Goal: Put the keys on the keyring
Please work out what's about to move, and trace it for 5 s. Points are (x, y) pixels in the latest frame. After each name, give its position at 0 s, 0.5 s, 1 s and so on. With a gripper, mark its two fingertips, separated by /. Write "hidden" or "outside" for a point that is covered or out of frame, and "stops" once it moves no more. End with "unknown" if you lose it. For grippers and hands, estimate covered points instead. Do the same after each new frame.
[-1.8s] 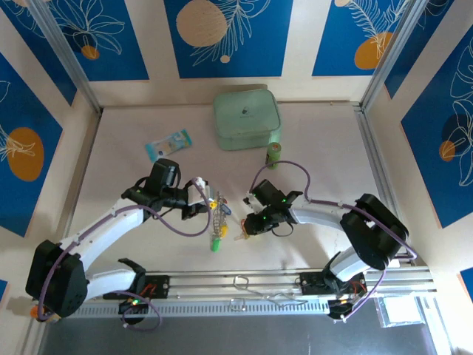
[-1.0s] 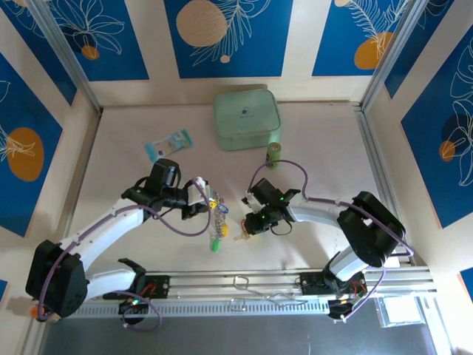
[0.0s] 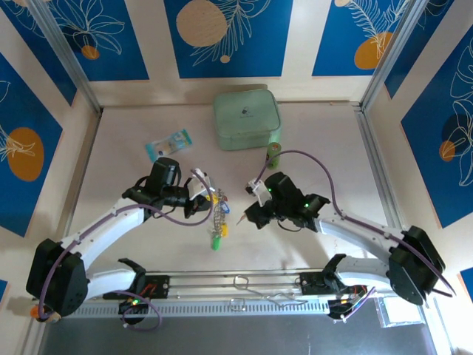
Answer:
key with red tag: (245, 216) (239, 210) (234, 204) (229, 197) (228, 200) (227, 203) (228, 207) (230, 208) (230, 208) (230, 210) (230, 212)
robot's left gripper: (217, 202)/(217, 202) (221, 204)/(221, 204) (223, 205)/(223, 205) (223, 205)/(223, 205) (223, 204)/(223, 204) (223, 203)/(223, 203) (223, 205)/(223, 205) (224, 203)/(224, 203) (226, 201)/(226, 201) (226, 203)/(226, 203) (226, 206)/(226, 206)
robot's right gripper: (247, 213)/(247, 213) (235, 202)/(235, 201) (229, 201)/(229, 200) (229, 200)/(229, 200) (231, 198)/(231, 198) (231, 199)/(232, 197) (236, 204)/(239, 198) (236, 209)/(239, 200) (234, 209)/(235, 204) (232, 211)/(232, 211) (235, 208)/(236, 201)

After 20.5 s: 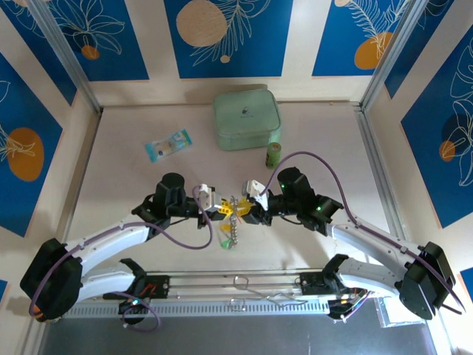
robot's right gripper: (237, 213)/(239, 206) (236, 212)/(237, 206) (237, 210)/(237, 210) (237, 213)/(237, 213) (235, 215)/(235, 212) (241, 221)/(244, 210) (239, 218)/(240, 213) (237, 218)/(238, 217) (239, 215)/(241, 207) (238, 212)/(238, 211) (238, 211)/(238, 211)

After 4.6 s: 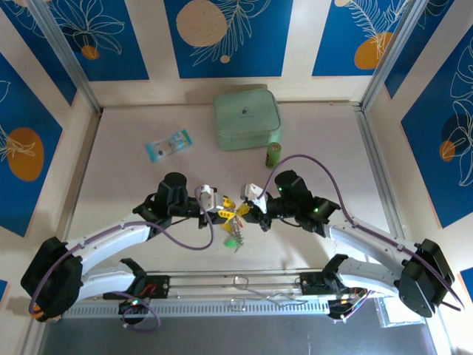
robot's right gripper: (238, 212)/(238, 212) (238, 212)/(238, 212) (240, 214)/(241, 207) (238, 214)/(240, 208) (240, 213)/(240, 212) (238, 213)/(238, 213) (236, 215)/(237, 211) (243, 223)/(245, 215) (236, 221)/(239, 213) stops

